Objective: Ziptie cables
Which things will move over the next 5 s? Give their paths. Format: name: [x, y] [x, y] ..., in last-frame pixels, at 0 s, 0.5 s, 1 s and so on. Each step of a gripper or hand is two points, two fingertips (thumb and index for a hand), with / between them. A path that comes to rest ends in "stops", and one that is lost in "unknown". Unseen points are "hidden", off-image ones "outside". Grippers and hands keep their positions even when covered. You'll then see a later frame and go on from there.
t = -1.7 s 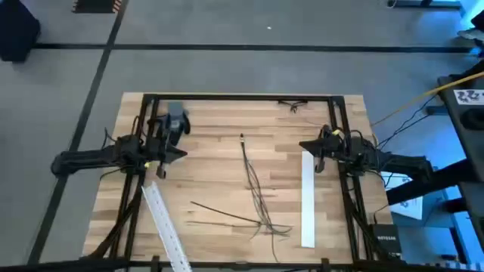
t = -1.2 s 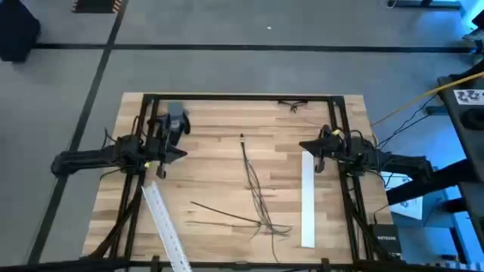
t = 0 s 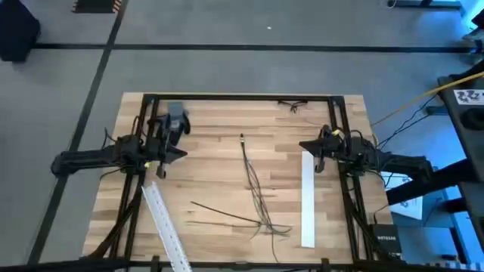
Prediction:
left gripper: [188, 153]/[188, 154] [188, 153]/[188, 154] [188, 153]/[188, 154] [188, 153]/[188, 154] [188, 153]/[188, 154] [188, 152]/[188, 153] [188, 152]/[188, 153] [184, 142]/[184, 144] [203, 136]/[203, 138] [222, 144]/[222, 146] [223, 145]/[223, 146]
right gripper: [299, 143]/[299, 144] [299, 143]/[299, 144] [299, 143]/[299, 144] [299, 143]/[299, 144] [299, 143]/[299, 144] [299, 143]/[299, 144] [299, 143]/[299, 144] [299, 143]/[299, 144] [302, 138]/[302, 139] [296, 134]/[296, 136] [278, 139]/[278, 141]

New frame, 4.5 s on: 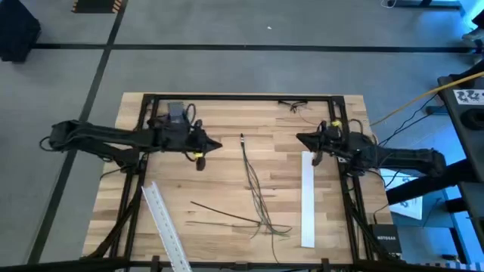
left gripper: [222, 144]/[222, 146] [223, 145]/[223, 146] [223, 145]/[223, 147] [224, 146]/[224, 147] [224, 146]/[224, 148] [224, 147]/[224, 150] [229, 153]/[229, 161] [241, 166]/[240, 178] [250, 189]/[248, 200] [249, 198]/[247, 209] [251, 204]/[249, 214]
right gripper: [296, 134]/[296, 136] [278, 139]/[278, 141] [260, 143]/[260, 146] [242, 147]/[242, 151] [247, 148]/[247, 150] [258, 150]/[258, 152] [264, 149]/[264, 152] [271, 144]/[273, 154] [281, 173]/[281, 191] [284, 191]/[284, 202] [284, 191]/[284, 202]

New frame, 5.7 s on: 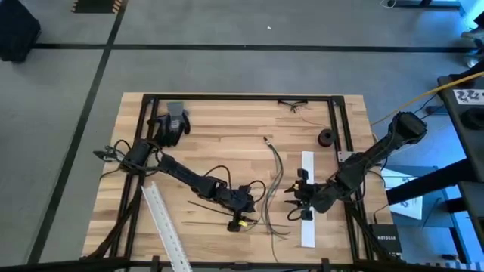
black zip tie: [223, 212] [224, 209] [225, 206] [237, 194] [253, 186] [260, 173] [263, 165] [260, 161] [255, 158] [251, 155] [250, 154]
left gripper: [255, 212]/[253, 221] [254, 214]/[253, 220] [253, 216]/[253, 218] [258, 200]/[258, 202] [267, 183]/[267, 184] [272, 168]/[272, 169] [274, 158]/[274, 159] [268, 153]/[268, 157] [258, 151]/[258, 157] [248, 148]/[247, 158] [252, 145]/[251, 155]
right gripper: [284, 191]/[284, 202] [284, 189]/[284, 200] [284, 188]/[284, 198] [282, 182]/[282, 192] [275, 176]/[275, 186] [262, 168]/[261, 177] [256, 161]/[256, 169] [254, 158]/[254, 164] [249, 156]/[249, 160] [245, 154]/[245, 156] [244, 153]/[244, 155]

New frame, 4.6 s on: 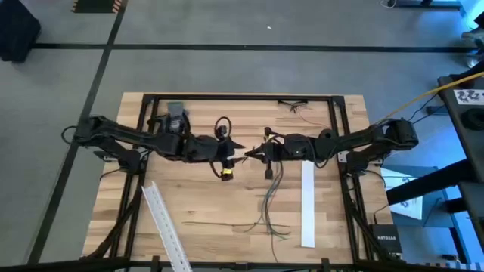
left gripper: [246, 147]/[245, 158] [254, 144]/[253, 154] [255, 141]/[254, 148] [255, 137]/[254, 141] [254, 135]/[254, 136] [255, 135]/[255, 137] [255, 136]/[255, 138] [254, 139]/[254, 140] [254, 143]/[254, 144] stops
right gripper: [244, 153]/[244, 155] [244, 153]/[244, 155] [246, 153]/[246, 154] [248, 152]/[248, 154] [249, 153]/[249, 154] [243, 155]/[243, 157] [242, 156]/[242, 157] [245, 164]/[245, 166] [249, 164]/[249, 166] [249, 174]/[249, 176] [244, 178]/[244, 179]

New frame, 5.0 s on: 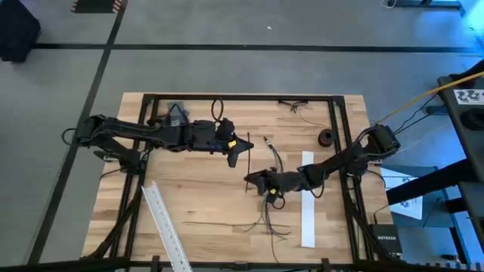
black zip tie: [249, 162] [249, 166] [246, 162] [247, 144] [245, 137] stops
left gripper: [254, 144]/[254, 146] [254, 144]/[254, 146] [252, 141]/[252, 142] [247, 128]/[247, 129] [244, 121]/[244, 122] stops
right gripper: [244, 178]/[244, 179] [242, 176]/[242, 178] [239, 178]/[239, 180] [243, 152]/[243, 153] [244, 146]/[244, 147] stops

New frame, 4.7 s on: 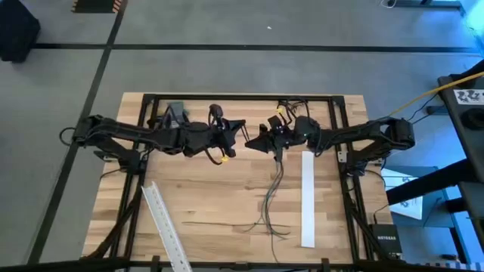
black zip tie: [247, 136] [247, 136] [246, 135] [246, 134] [246, 137] [247, 139] [247, 143] [247, 146] [247, 148] stops
left gripper: [246, 120]/[246, 122] [247, 122]/[247, 123] [245, 119]/[245, 120] [244, 117]/[244, 119] [248, 125]/[248, 127] [248, 131]/[248, 132] [248, 134]/[248, 136] [249, 136]/[249, 138] stops
right gripper: [244, 144]/[244, 146] [244, 144]/[244, 146] [245, 144]/[245, 146] [245, 145]/[245, 147] [244, 145]/[244, 146] [243, 144]/[243, 146] [244, 146]/[244, 147] [248, 144]/[248, 148] [253, 141]/[254, 149] [259, 138]/[259, 150] [250, 141]/[252, 151]
human hand: outside outside outside outside outside outside [52, 54]/[50, 63] [107, 45]/[104, 54] [199, 30]/[195, 39] [291, 15]/[286, 24] [333, 52]/[325, 61]

